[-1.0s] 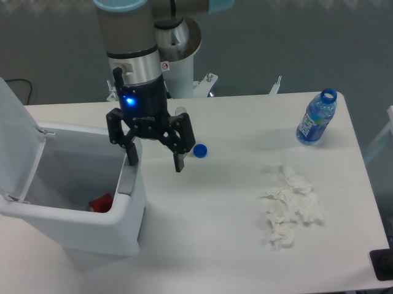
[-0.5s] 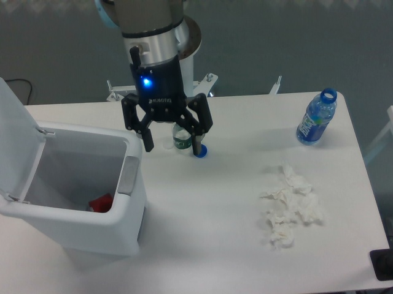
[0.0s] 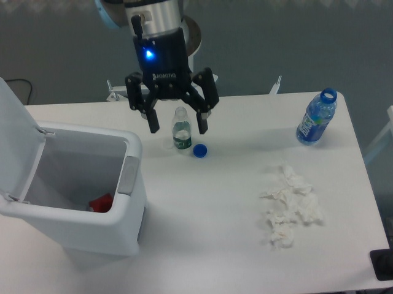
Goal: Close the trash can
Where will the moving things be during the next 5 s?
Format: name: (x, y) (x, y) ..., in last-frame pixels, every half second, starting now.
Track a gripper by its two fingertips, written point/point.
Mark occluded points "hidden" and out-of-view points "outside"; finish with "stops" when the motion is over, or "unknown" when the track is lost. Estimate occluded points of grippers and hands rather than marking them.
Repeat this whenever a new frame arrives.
white trash can lid: (14, 141) (14, 141) (14, 141) (14, 141) (14, 141) (14, 141) (14, 141) (18, 142) (35, 150) (50, 158) (55, 161)
gripper: (202, 133)/(157, 132) (162, 110)/(121, 106) (96, 74)/(57, 65) (42, 67)/(4, 50) outside outside outside outside (38, 129)/outside (66, 144)/(24, 134) (87, 154)/(44, 146)

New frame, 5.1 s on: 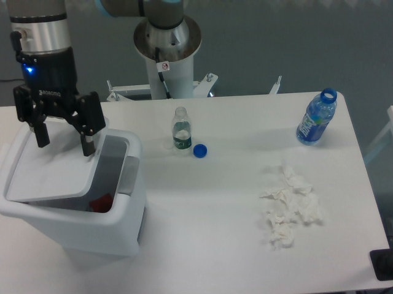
white trash can lid: (55, 161) (58, 164) (61, 165) (63, 166) (64, 168) stops
gripper: (88, 154)/(46, 146) (103, 162)/(60, 155) (125, 169)/(81, 163) (137, 171)/(93, 166) (139, 178)/(95, 173) (144, 185)/(100, 180) (148, 186)/(105, 180) (152, 184)/(108, 179) (171, 181)/(128, 176) (272, 168)/(226, 165) (321, 155)/(278, 149)

